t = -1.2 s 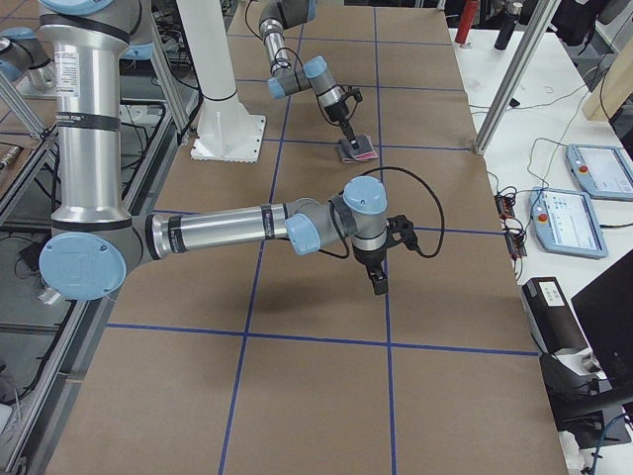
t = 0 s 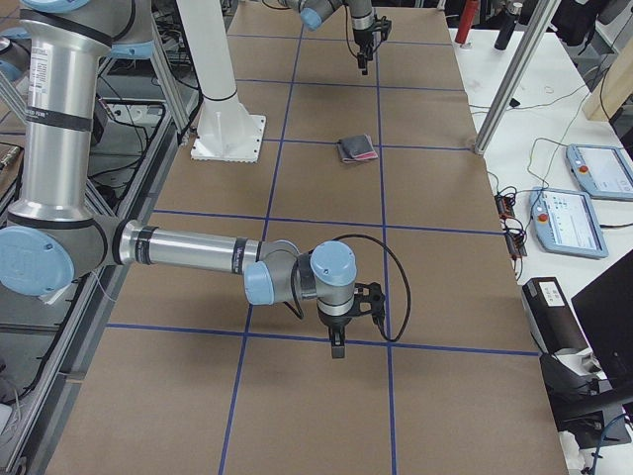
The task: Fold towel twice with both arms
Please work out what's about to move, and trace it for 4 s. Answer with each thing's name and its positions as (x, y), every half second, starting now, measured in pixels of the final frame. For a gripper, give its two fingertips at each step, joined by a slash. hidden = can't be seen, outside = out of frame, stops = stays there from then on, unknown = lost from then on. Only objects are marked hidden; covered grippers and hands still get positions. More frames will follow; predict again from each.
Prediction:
robot's left gripper: (370, 63)/(364, 76) (372, 28)/(366, 39) (364, 13)/(359, 22) outside/(348, 5) outside/(340, 3) stops
robot's right gripper: (336, 317)/(339, 350) (340, 318)/(341, 352) (350, 303)/(351, 337) (351, 301)/(354, 335) (349, 305)/(351, 338) stops

